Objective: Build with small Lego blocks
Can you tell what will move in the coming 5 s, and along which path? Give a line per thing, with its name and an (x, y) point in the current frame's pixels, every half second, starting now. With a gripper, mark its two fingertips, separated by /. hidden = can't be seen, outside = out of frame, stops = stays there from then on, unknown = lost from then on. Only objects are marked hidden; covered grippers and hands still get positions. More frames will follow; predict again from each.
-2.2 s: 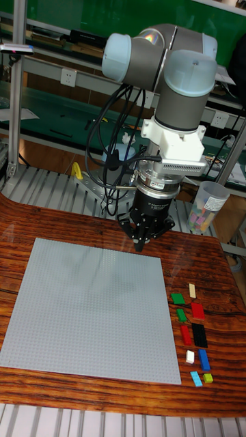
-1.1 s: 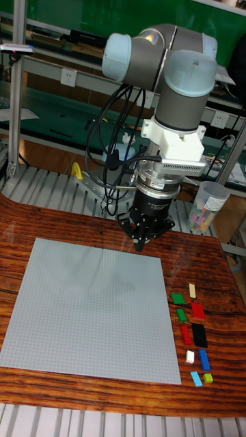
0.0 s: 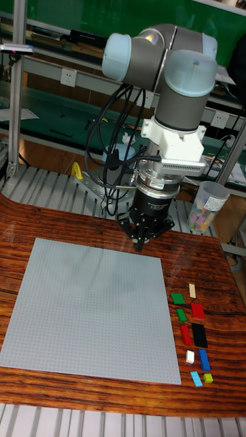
black two-finger gripper: (136, 251)/(140, 251) (141, 254)/(148, 255) (145, 256)/(154, 256) (148, 256)/(156, 256) (151, 255)/(158, 256) (158, 263)/(164, 264) (166, 271)/(170, 272) (171, 278)/(178, 279) (175, 285)/(187, 285) (168, 286)/(201, 286) (167, 289)/(201, 290)

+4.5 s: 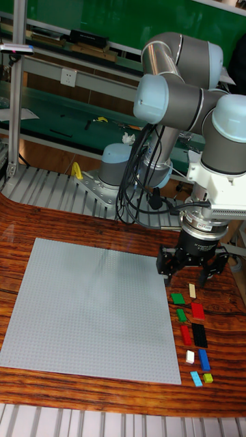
black two-finger gripper: (168, 286)/(201, 286) (167, 289)/(201, 290) (165, 293)/(203, 293) (165, 296)/(203, 297) (167, 300)/(204, 301) (170, 304)/(204, 305) (172, 309)/(205, 310) (175, 317)/(208, 318) (176, 321)/(208, 322) (177, 326)/(207, 328) (177, 332)/(206, 334)

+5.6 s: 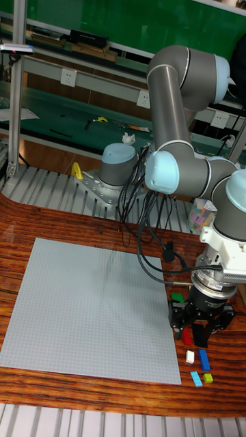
black two-finger gripper: (178, 339)/(205, 341) (179, 340)/(204, 341) (180, 340)/(203, 341) (180, 339)/(202, 340) (176, 334)/(198, 335) (176, 333)/(197, 334) (176, 332)/(197, 333) (175, 330)/(196, 331) (173, 328)/(193, 329) (172, 325)/(191, 328) (172, 324)/(191, 327)

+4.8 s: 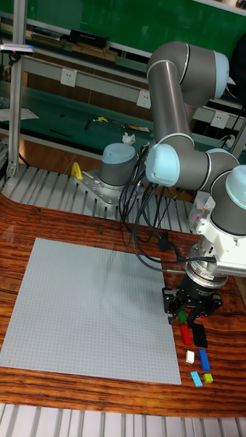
black two-finger gripper: (171, 324)/(190, 326) (173, 325)/(192, 328) (176, 327)/(194, 330) (177, 328)/(194, 330) (179, 330)/(197, 332) (183, 335)/(201, 337) (184, 337)/(203, 338) (185, 339)/(205, 339) (186, 340)/(206, 340) (183, 338)/(203, 338) (179, 335)/(200, 336)

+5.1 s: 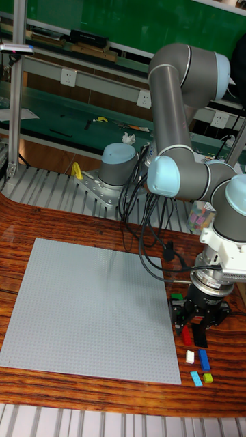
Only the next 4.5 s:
long red Lego brick: (186, 335) (186, 335) (186, 335) (186, 335) (187, 334) (188, 333) (188, 330) (189, 327) (181, 324) (176, 323)
black two-finger gripper: (179, 335)/(200, 336) (179, 335)/(199, 335) (178, 335)/(199, 335) (179, 335)/(198, 335) (181, 335)/(195, 335) (183, 335)/(193, 336) (184, 332)/(193, 332) (184, 328)/(193, 329) (177, 326)/(186, 327) (171, 324)/(181, 326)

